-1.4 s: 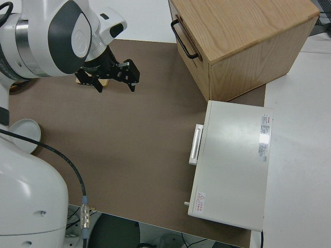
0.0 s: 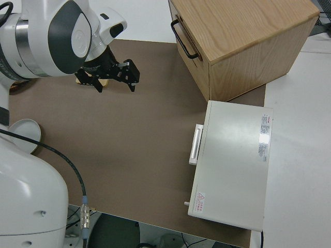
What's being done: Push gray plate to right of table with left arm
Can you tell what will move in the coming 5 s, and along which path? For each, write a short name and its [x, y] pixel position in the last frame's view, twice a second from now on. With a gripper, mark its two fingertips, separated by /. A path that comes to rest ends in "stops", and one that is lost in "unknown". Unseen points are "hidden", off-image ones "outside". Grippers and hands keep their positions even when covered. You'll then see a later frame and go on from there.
gray plate: [23, 137] [23, 137] [23, 137] [23, 137] [23, 137] [23, 137] [24, 137] [24, 136] [24, 136] [29, 134] [37, 130]
left gripper: outside outside outside outside outside [11, 133]/[4, 144] [11, 136]/[6, 143] [10, 138]/[8, 142] [10, 138]/[8, 142] [15, 136]/[13, 139] [23, 133]/[21, 135]

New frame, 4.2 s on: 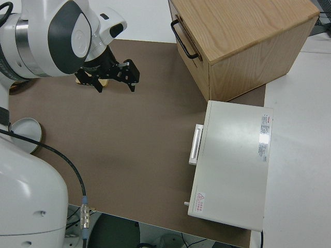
gray plate: [24, 136] [32, 133] [40, 129] [60, 132] [81, 137] [103, 142] stops
left gripper: [10, 138]/[8, 142] [18, 135]/[16, 138] [26, 131]/[24, 134] [45, 136]/[44, 139] [66, 142]/[65, 145] [88, 148]/[86, 151] [92, 148]/[78, 153] [85, 140]/[65, 145] [57, 125]/[34, 130] [26, 111]/[4, 116] outside

